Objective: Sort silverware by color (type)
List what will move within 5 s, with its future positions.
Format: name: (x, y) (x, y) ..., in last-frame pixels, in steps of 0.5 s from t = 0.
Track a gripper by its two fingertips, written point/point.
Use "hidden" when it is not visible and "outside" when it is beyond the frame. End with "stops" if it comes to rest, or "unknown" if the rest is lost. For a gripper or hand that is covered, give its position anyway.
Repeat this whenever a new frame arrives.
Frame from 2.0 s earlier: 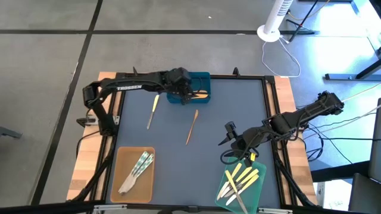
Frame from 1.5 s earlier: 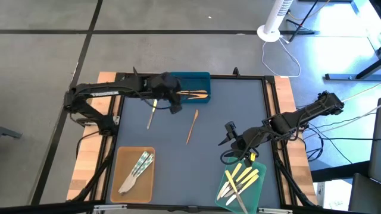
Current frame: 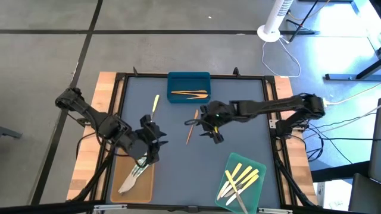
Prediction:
robot's left gripper: (166, 135)/(168, 141) (171, 141)/(172, 147) (172, 144)/(174, 150) stops
robot's right gripper: (200, 135)/(197, 126) (192, 132)/(189, 124) (194, 132)/(190, 125) (195, 134)/(191, 127) (195, 133)/(192, 128) (194, 131)/(193, 129) (193, 130)/(193, 129) (193, 130)/(193, 130) (193, 130)/(193, 130) (193, 130)/(193, 129) (187, 126)/(187, 126)

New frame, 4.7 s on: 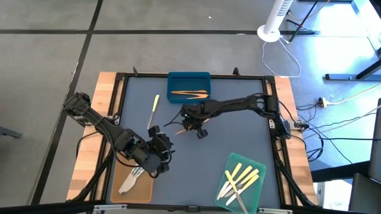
copper knife: (193, 127) (186, 124) (183, 118) (185, 105) (186, 95) (186, 89) (187, 87) (188, 86) (188, 87) (189, 88) (189, 90)
robot's right gripper: (191, 128)/(191, 128) (184, 124)/(184, 124) (181, 119)/(181, 119) (182, 107)/(182, 107) (183, 92)/(183, 92) (183, 90)/(183, 90) (185, 87)/(185, 87) (187, 86)/(187, 86) stops

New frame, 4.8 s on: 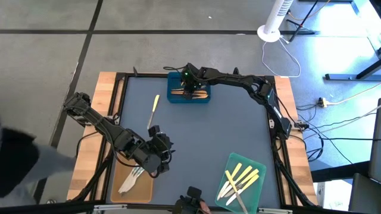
robot's left gripper: (173, 145)/(175, 150) (173, 145)/(175, 150) (173, 145)/(175, 150) (173, 144)/(175, 150) (174, 143)/(175, 149) (174, 134)/(176, 139) (175, 122)/(177, 127) (169, 108)/(172, 112) (158, 102)/(161, 105) stops
robot's right gripper: (186, 88)/(188, 85) (185, 89)/(188, 84) (186, 89)/(188, 84) (188, 87)/(190, 82) (195, 94)/(197, 88) (203, 111)/(204, 103) (218, 120)/(219, 112) (229, 131)/(230, 124) (222, 142)/(222, 134) (219, 144)/(219, 136) (219, 145)/(219, 137)

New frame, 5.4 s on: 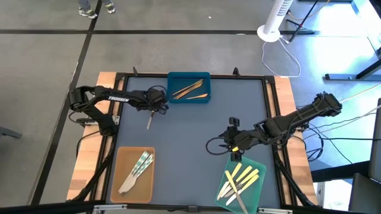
yellow-handled knife: (153, 111) (153, 111) (153, 111) (153, 111) (154, 109) (155, 108) (163, 109) (175, 112) (188, 115) (193, 117) (192, 118)
robot's left gripper: (154, 103)/(158, 105) (155, 105)/(159, 106) (155, 105)/(158, 106) (156, 105)/(157, 106) (156, 105)/(157, 106) (157, 103)/(159, 104) (161, 97)/(163, 98) (163, 89)/(165, 89) (194, 104)/(196, 105) (196, 110)/(197, 111) (195, 112)/(196, 114)
robot's right gripper: (219, 145)/(219, 137) (219, 145)/(219, 137) (219, 145)/(219, 137) (219, 145)/(219, 137) (219, 145)/(219, 137) (221, 144)/(221, 136) (221, 144)/(221, 136) (222, 144)/(222, 136) (224, 143)/(224, 135) (213, 121)/(217, 114) (201, 114)/(205, 108)

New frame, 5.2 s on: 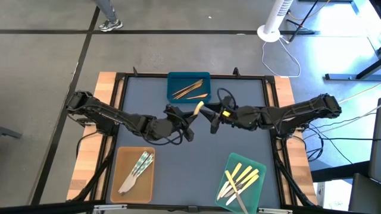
yellow-handled knife: (192, 118) (192, 117) (192, 117) (192, 117) (196, 120) (198, 121) (204, 121) (217, 132) (228, 160) (234, 182) (234, 185)
robot's left gripper: (195, 113)/(197, 115) (196, 112)/(198, 114) (196, 113)/(198, 114) (196, 113)/(198, 115) (197, 115)/(199, 117) (197, 115)/(199, 118) (198, 116)/(201, 120) (198, 117)/(201, 122) stops
robot's right gripper: (200, 110)/(204, 105) (200, 110)/(204, 105) (194, 109)/(198, 104) (194, 109)/(198, 104) (195, 108)/(196, 107) (195, 109)/(195, 109) (197, 110)/(198, 110) (209, 116)/(209, 115) (223, 150)/(223, 149) (227, 171)/(228, 170) (227, 173)/(228, 172)

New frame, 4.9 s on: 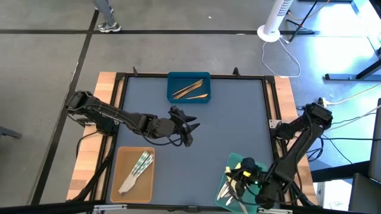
robot's left gripper: (197, 119)/(200, 124) (197, 119)/(200, 124) (197, 119)/(200, 124) (197, 119)/(200, 124) (197, 119)/(200, 124) (198, 120)/(200, 125) (201, 124)/(201, 124) (186, 110)/(186, 110) (157, 91)/(157, 91) (136, 88)/(136, 88) (136, 95)/(136, 95)
robot's right gripper: (227, 172)/(227, 172) (228, 173)/(228, 173) (232, 169)/(233, 168) (233, 168)/(234, 166) (232, 168)/(236, 165) (239, 164)/(241, 163) (242, 150)/(242, 150) (242, 126)/(242, 126) (246, 107)/(246, 107) (266, 91)/(266, 91) (265, 99)/(265, 99)

